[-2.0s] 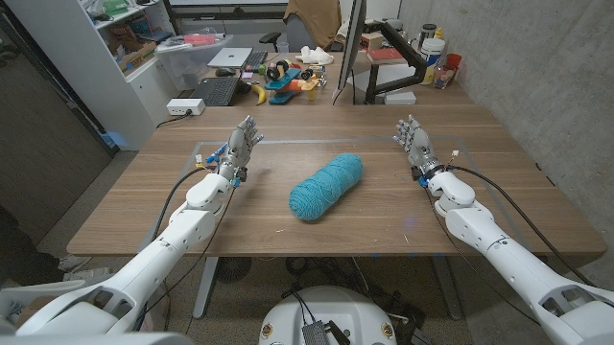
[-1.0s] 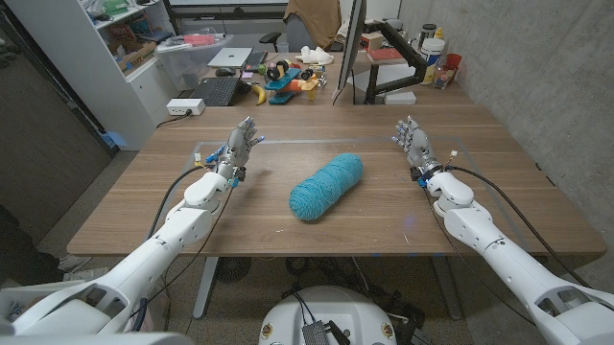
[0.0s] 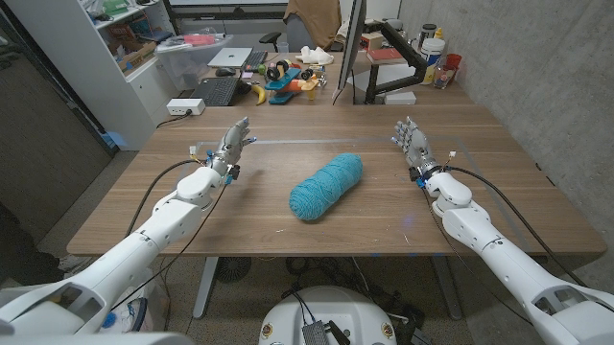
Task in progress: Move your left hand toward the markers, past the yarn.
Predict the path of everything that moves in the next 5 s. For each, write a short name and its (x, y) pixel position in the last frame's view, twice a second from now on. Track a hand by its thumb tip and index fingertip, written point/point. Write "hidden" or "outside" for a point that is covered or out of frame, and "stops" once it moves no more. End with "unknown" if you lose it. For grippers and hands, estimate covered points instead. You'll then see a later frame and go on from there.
left robot hand: (255, 140)/(247, 118) (248, 140)/(244, 118) (239, 137)/(239, 115) (228, 131)/(234, 114) (224, 124)/(227, 113) (222, 117)/(213, 108) (218, 113)/(204, 104) (213, 108)/(197, 99) (209, 103)/(190, 92) (207, 94)/(189, 81) (210, 83)/(191, 66)

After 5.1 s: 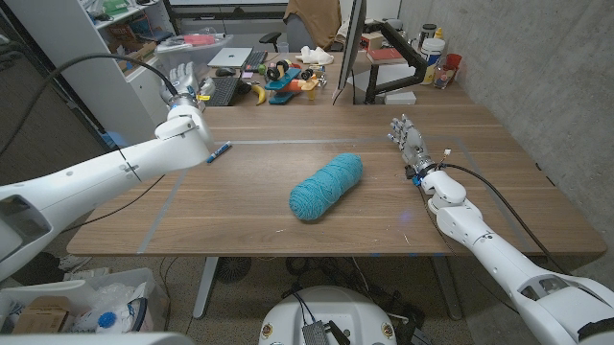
left robot hand: (210, 80)/(191, 63) (211, 72)/(191, 53) (206, 68)/(187, 48) (202, 70)/(183, 50) (201, 74)/(183, 55) (203, 80)/(186, 62) (205, 87)/(188, 68) (207, 93)/(191, 75) (209, 100)/(193, 82) (211, 106)/(196, 90) (211, 113)/(196, 98)

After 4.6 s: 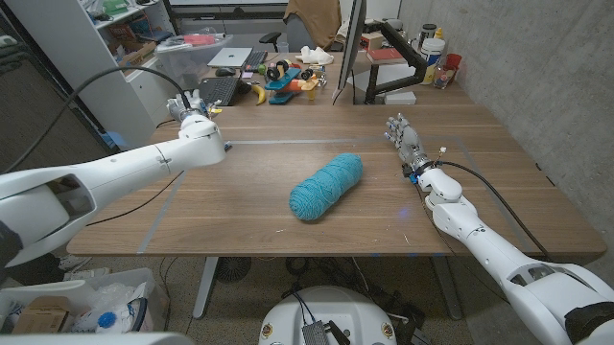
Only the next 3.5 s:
left robot hand: (211, 107)/(197, 91) (211, 115)/(196, 99) (210, 122)/(196, 108) (208, 128)/(193, 115) (206, 135)/(192, 122) (207, 140)/(194, 127) (209, 143)/(195, 131) (210, 146)/(197, 134)

